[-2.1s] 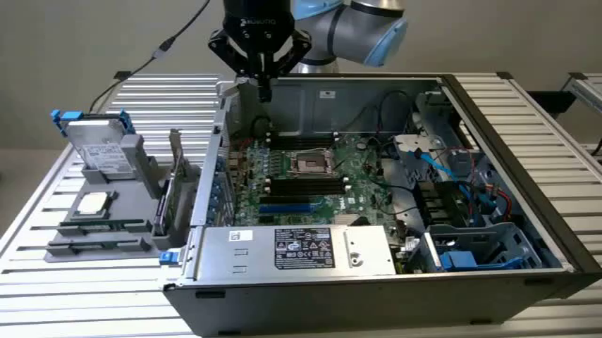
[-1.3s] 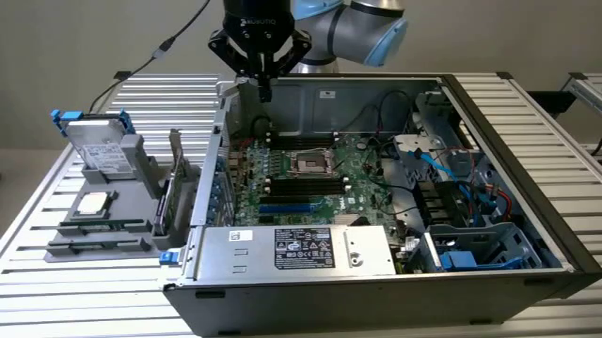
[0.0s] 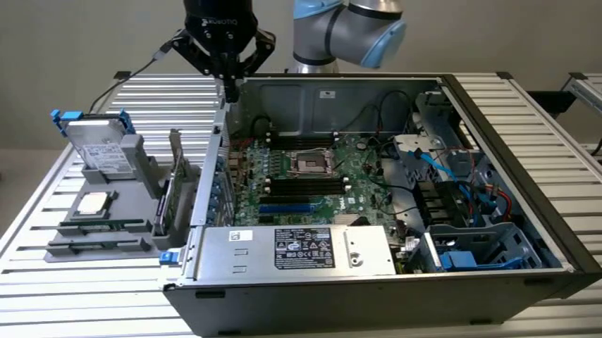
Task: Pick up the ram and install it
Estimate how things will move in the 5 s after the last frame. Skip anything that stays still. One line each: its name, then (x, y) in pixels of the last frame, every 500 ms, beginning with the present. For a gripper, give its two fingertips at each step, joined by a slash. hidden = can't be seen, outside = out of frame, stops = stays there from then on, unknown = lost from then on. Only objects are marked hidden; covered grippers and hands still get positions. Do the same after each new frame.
gripper: (234, 97)/(234, 97) (218, 98)/(218, 98) (202, 98)/(202, 98) (186, 99)/(186, 99) (169, 99)/(169, 99) (153, 101)/(153, 101) (136, 103)/(136, 103) (119, 107)/(119, 107) (109, 114)/(109, 114) (100, 120)/(99, 120) (90, 127)/(90, 127)

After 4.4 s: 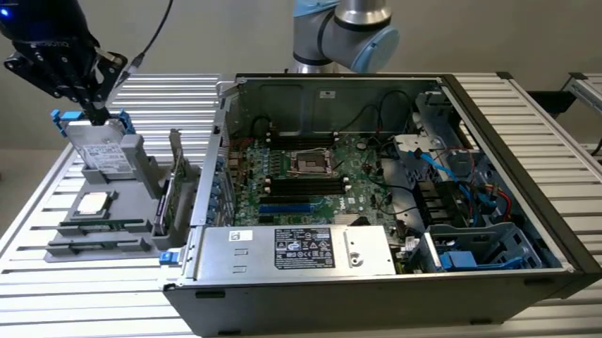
gripper: (101, 119)/(101, 119) (92, 126)/(92, 126) (82, 131)/(81, 131) (71, 137)/(71, 137) stops

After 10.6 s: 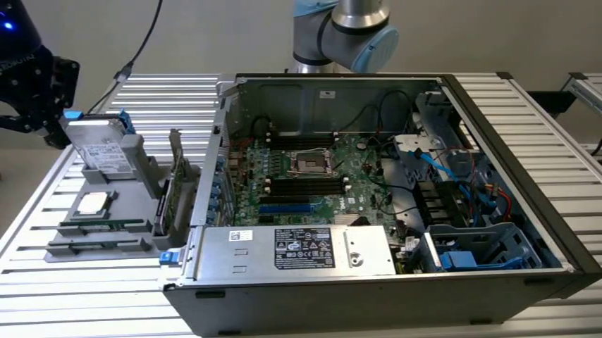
gripper: (59, 143)/(59, 143) (59, 144)/(59, 144) (58, 144)/(58, 144) (58, 145)/(58, 145) (57, 145)/(57, 145) (57, 145)/(57, 145) (60, 141)/(54, 149) (63, 144)/(56, 152) (66, 150)/(59, 157) (67, 155)/(61, 163) (68, 162)/(62, 170)

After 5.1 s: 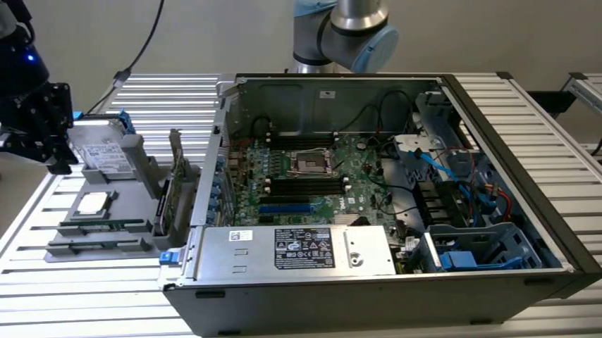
gripper: (68, 163)/(62, 171) (68, 170)/(62, 178) (69, 175)/(61, 188) (70, 181)/(62, 194) (72, 188)/(64, 201) (74, 193)/(67, 206) (77, 198)/(70, 211) (79, 202)/(73, 215) (82, 206)/(76, 219) (85, 210)/(79, 223) (87, 214)/(82, 227)

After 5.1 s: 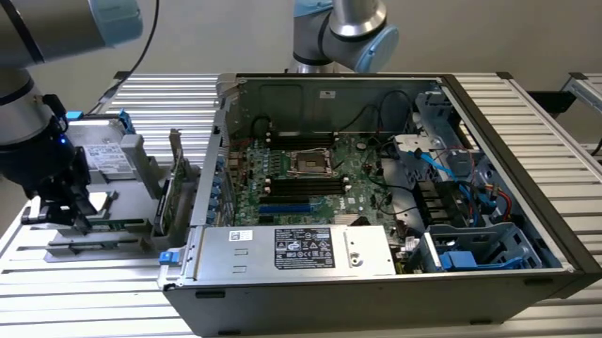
gripper: (88, 215)/(83, 228) (90, 219)/(85, 232) (92, 224)/(87, 237) (94, 229)/(90, 242) (97, 233)/(93, 246) (99, 237)/(95, 249) (101, 239)/(97, 252) (101, 239)/(97, 252) (102, 237)/(96, 254) stops

